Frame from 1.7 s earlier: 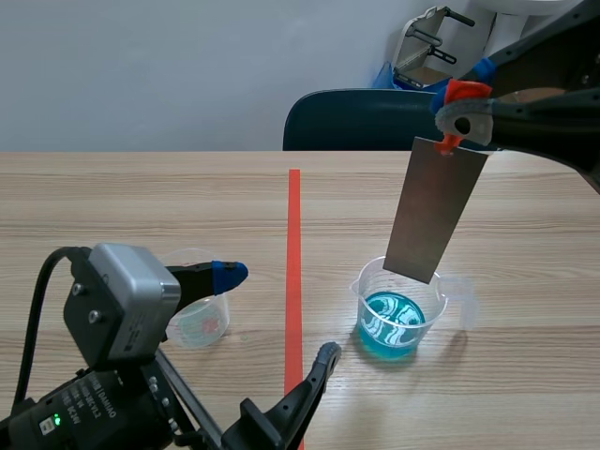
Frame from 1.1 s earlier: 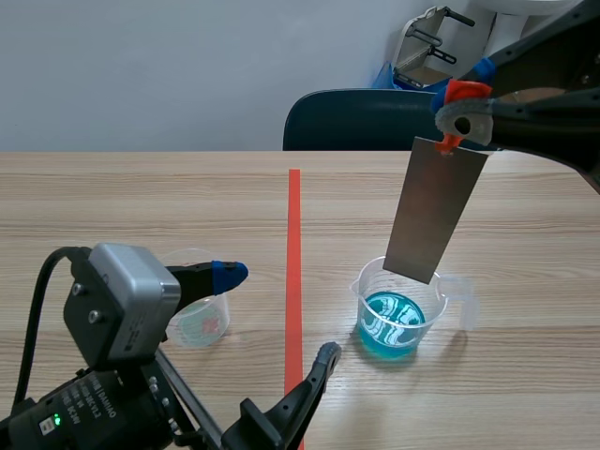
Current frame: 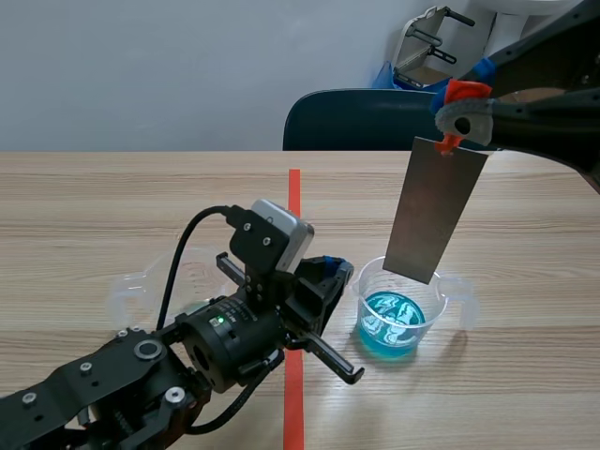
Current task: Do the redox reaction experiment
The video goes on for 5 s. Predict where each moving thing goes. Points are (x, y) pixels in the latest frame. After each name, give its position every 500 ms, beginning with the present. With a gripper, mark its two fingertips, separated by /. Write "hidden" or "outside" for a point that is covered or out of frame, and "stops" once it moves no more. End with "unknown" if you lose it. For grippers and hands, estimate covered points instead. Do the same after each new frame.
robot's left gripper: (344, 267)/(344, 267) (364, 276)/(364, 276) (363, 277)/(363, 277) (273, 270)/(273, 270) (135, 330)/(135, 330) (26, 325)/(26, 325) outside/(46, 321) outside/(51, 322) stops

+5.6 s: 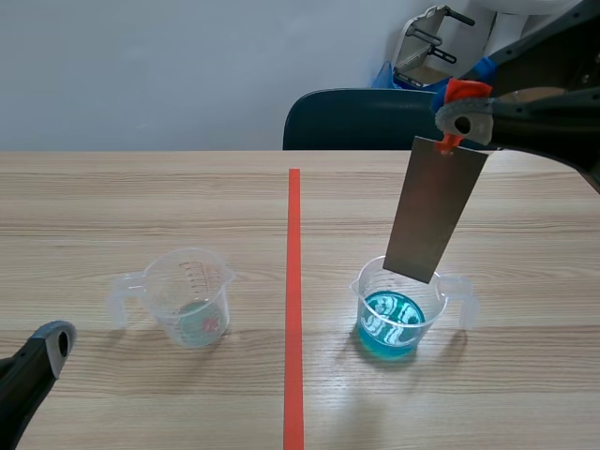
metal strip with red tape tab: (432, 202) (432, 202) (432, 202) (432, 202) (411, 205) (351, 166) (273, 153) (194, 162) (158, 183) (122, 204) (125, 202)
robot's right gripper: (452, 104)/(451, 101) (452, 104)/(451, 101) (452, 104)/(451, 101) (452, 104)/(451, 101) (418, 119)/(417, 116) (342, 90)/(342, 87) (249, 47)/(249, 44) (134, 53)/(134, 50) (41, 87)/(42, 84) (38, 103)/(39, 100) (39, 103)/(40, 101)

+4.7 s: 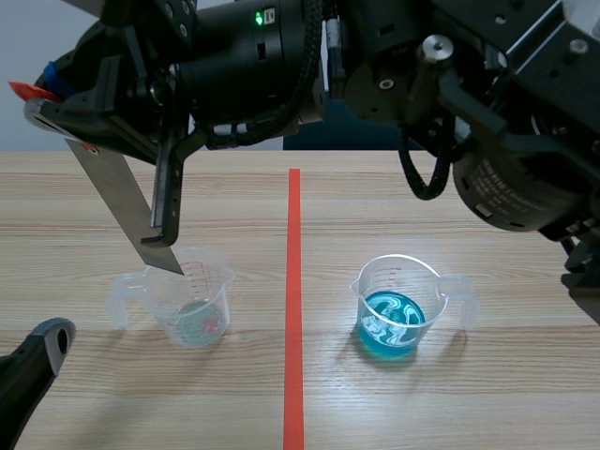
metal strip with red tape tab: (127, 201) (125, 202) (126, 202) (126, 202) (126, 202) (126, 202) (126, 202) (126, 202) (126, 202) (156, 227) (166, 260)
robot's right gripper: (39, 103)/(40, 100) (39, 103)/(40, 101) (40, 104)/(41, 101) (40, 104)/(41, 101) (40, 104)/(41, 101) (40, 104)/(41, 101) (40, 104)/(41, 101) (40, 104)/(41, 101) (40, 104)/(41, 101) (88, 147)/(89, 145) (112, 206)/(113, 204)

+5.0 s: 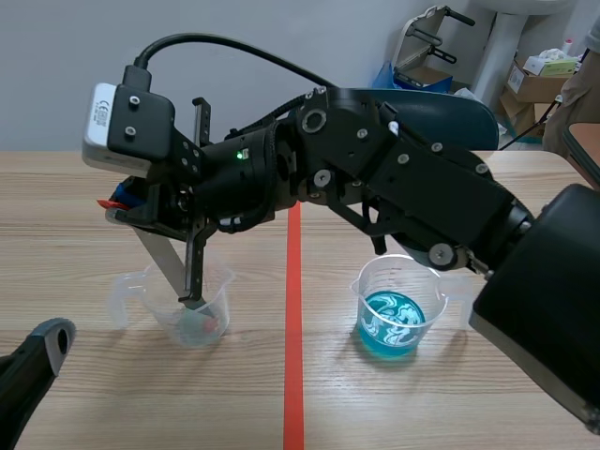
metal strip with red tape tab: (166, 260) (166, 276) (164, 289) (162, 302) (161, 306) stops
robot's right gripper: (112, 206)/(113, 204) (107, 235)/(107, 233) (104, 244)/(104, 238) (110, 305)/(110, 199) stops

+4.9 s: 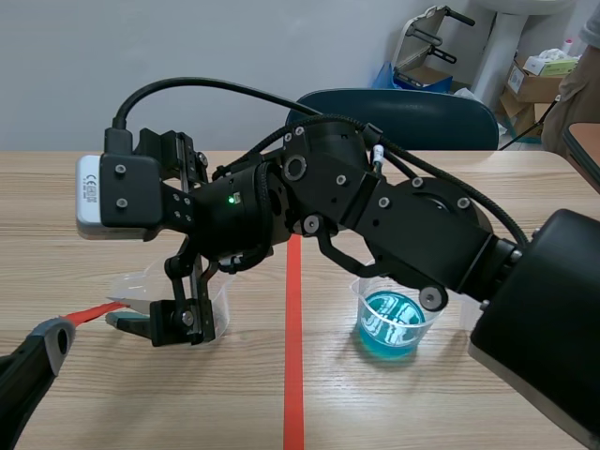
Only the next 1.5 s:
robot's left gripper: outside/(52, 323) outside/(52, 323) outside/(52, 322) outside/(102, 281)
robot's right gripper: (110, 307)/(110, 201) (102, 308)/(107, 201) (180, 295)/(218, 193) (310, 241)/(375, 150)

